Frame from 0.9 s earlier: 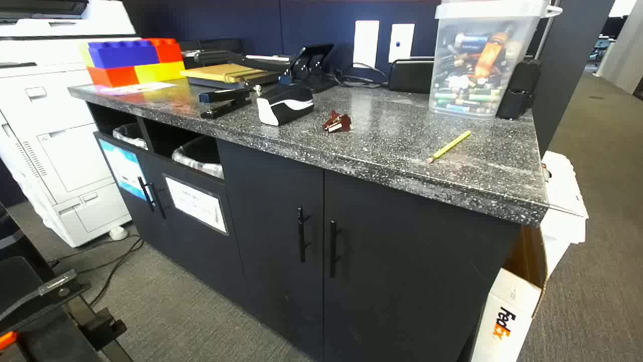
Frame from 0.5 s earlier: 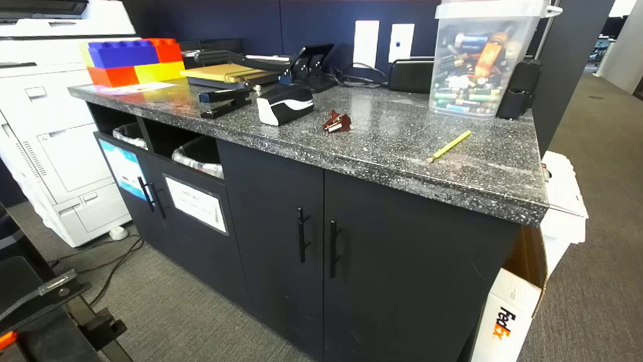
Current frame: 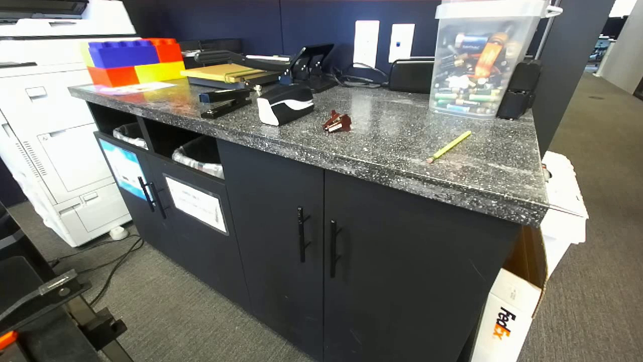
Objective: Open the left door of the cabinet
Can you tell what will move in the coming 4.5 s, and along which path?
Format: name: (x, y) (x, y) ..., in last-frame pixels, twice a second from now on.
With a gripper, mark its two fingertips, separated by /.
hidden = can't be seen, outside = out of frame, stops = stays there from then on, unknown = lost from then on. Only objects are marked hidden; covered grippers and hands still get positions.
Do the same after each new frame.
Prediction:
black cabinet door: (280, 245) (280, 245) (280, 245) (280, 245) (280, 245) (280, 245) (280, 245) (280, 246) (273, 249) (240, 256)
gripper: outside (186, 71)/(150, 53) (235, 180)/(204, 157) (264, 222)/(235, 199) (288, 244)/(260, 220) (294, 237)/(269, 215) (308, 232)/(287, 215) (309, 229)/(301, 224) (294, 240)/(289, 237) (219, 267)/(216, 263)

